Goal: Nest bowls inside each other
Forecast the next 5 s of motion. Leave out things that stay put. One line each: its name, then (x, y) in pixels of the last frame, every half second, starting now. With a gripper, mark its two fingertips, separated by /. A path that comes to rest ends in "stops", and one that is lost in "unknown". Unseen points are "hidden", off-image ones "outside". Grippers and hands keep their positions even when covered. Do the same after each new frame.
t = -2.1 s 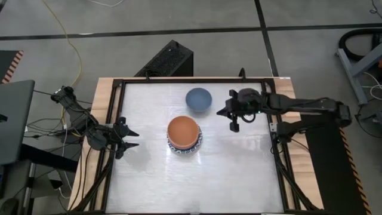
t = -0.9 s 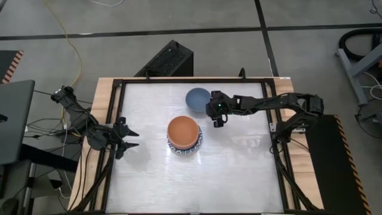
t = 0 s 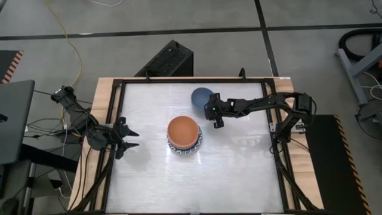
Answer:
blue bowl: (203, 99) (210, 95) (213, 101) (212, 110) (199, 105) (181, 116) (185, 126) (186, 126) (187, 126) (187, 126) (184, 128)
robot's right gripper: (209, 112)/(208, 108) (209, 109)/(209, 108) (209, 113)/(209, 113) (206, 124)/(206, 124) (194, 119)/(194, 119) (184, 133)/(184, 133) (191, 142)/(191, 142) (194, 140)/(194, 140) stops

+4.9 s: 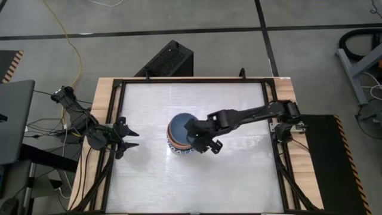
robot's right gripper: (196, 140)/(196, 140) (194, 141)/(194, 141) (194, 141)/(194, 141) (194, 140)/(194, 140) (196, 141)/(196, 141) (194, 140)/(193, 139) (194, 140)/(191, 136) (188, 138)/(184, 132) (188, 140)/(185, 136) (186, 138)/(182, 131) (184, 142)/(180, 132)

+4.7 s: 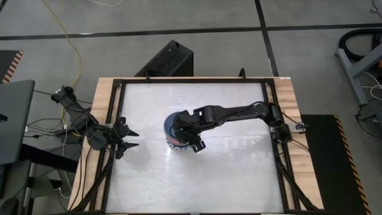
robot's right gripper: (186, 140)/(182, 131) (183, 142)/(179, 132) (182, 142)/(178, 133) (181, 141)/(177, 132) (176, 141)/(172, 132) (163, 134)/(160, 125) (165, 131)/(163, 122) (161, 131)/(158, 122) (168, 137)/(164, 127) (207, 147)/(202, 135) (226, 141)/(222, 128)

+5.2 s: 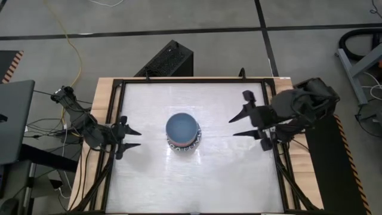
robot's left gripper: (141, 135)/(141, 144) (127, 153)/(119, 163) (111, 135)/(102, 144) (114, 128)/(106, 137) (129, 148)/(122, 156) (133, 153)/(126, 160) (139, 154)/(133, 162) (140, 155)/(135, 163) (145, 145)/(142, 154) (150, 134)/(148, 142) (150, 132)/(148, 141)
robot's right gripper: (233, 136)/(229, 123) (237, 131)/(234, 119) (252, 129)/(249, 118) (255, 129)/(251, 119) (250, 135)/(247, 126) (243, 141)/(240, 133) (240, 140)/(239, 131) (237, 143)/(236, 134) (237, 139)/(236, 130) (239, 123)/(240, 115) (238, 127)/(239, 119)

